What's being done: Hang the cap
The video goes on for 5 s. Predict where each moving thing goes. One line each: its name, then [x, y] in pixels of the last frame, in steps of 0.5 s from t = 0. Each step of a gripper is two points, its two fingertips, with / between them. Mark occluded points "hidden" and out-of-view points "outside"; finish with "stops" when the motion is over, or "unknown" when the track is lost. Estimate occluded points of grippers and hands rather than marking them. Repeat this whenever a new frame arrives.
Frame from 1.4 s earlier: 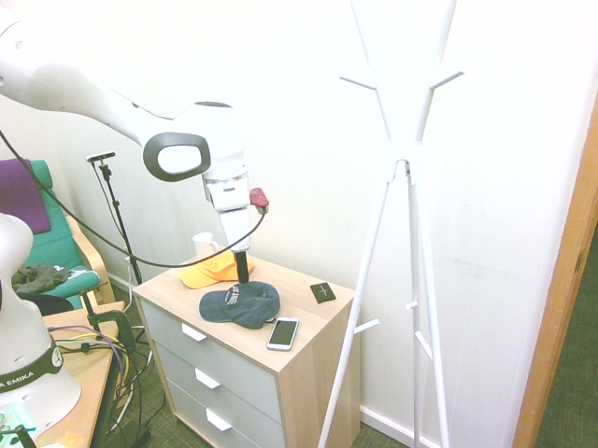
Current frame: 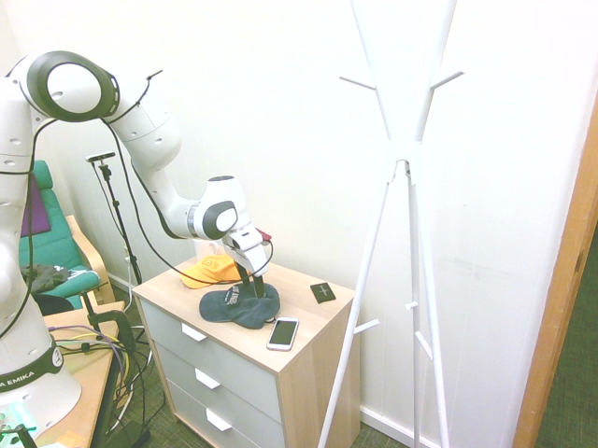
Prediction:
dark blue baseball cap: [241, 305] [241, 305] [241, 305] [242, 304] [245, 299] [284, 262] [305, 172] [323, 101] [330, 98] [320, 112] [356, 140]
gripper: [262, 293]/[249, 284] [265, 305]/[252, 297] [265, 305]/[253, 297] [266, 303]/[260, 298] [266, 295]/[266, 295] [276, 228]/[276, 228] [296, 127]/[296, 127] [308, 40]/[308, 40] [317, 31]/[317, 31] [305, 54]/[305, 54] [306, 52]/[304, 63]

